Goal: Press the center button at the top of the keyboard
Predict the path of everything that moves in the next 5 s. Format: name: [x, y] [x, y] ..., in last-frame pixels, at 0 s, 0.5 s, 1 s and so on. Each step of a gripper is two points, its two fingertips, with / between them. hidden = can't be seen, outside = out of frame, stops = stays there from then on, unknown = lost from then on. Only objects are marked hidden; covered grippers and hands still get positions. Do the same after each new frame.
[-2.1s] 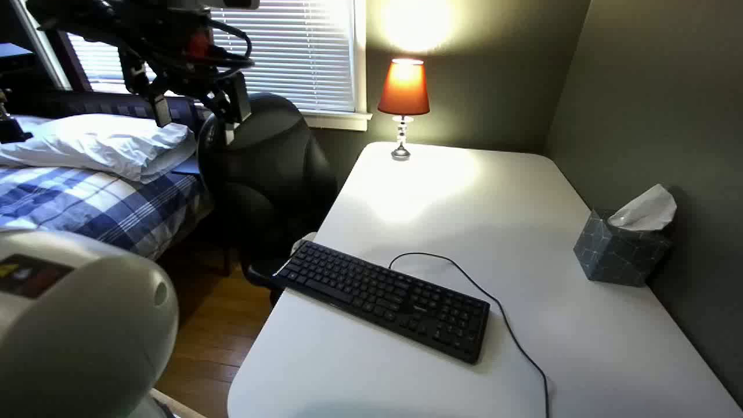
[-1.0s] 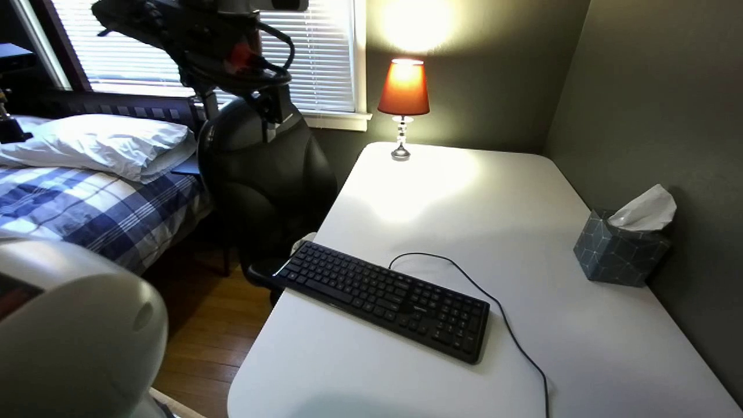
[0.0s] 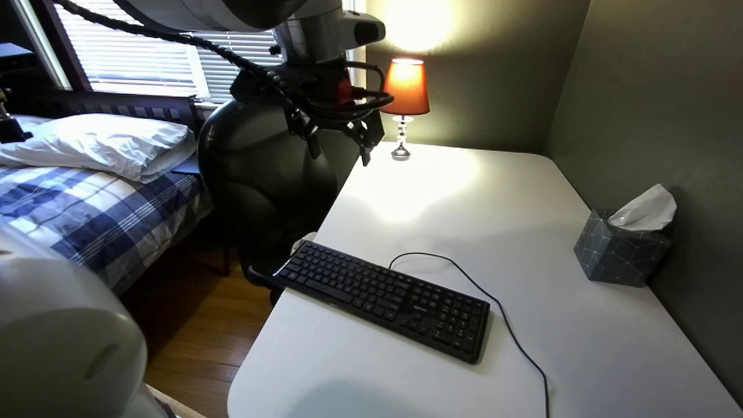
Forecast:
gripper: [366, 163]/[319, 157] [368, 167]/[322, 161] [369, 196]/[324, 187] [369, 217]/[326, 206] [364, 230]/[338, 222] [355, 237]/[353, 236] [359, 244]/[358, 244] [367, 250]/[367, 250] [373, 259]/[372, 259] stops

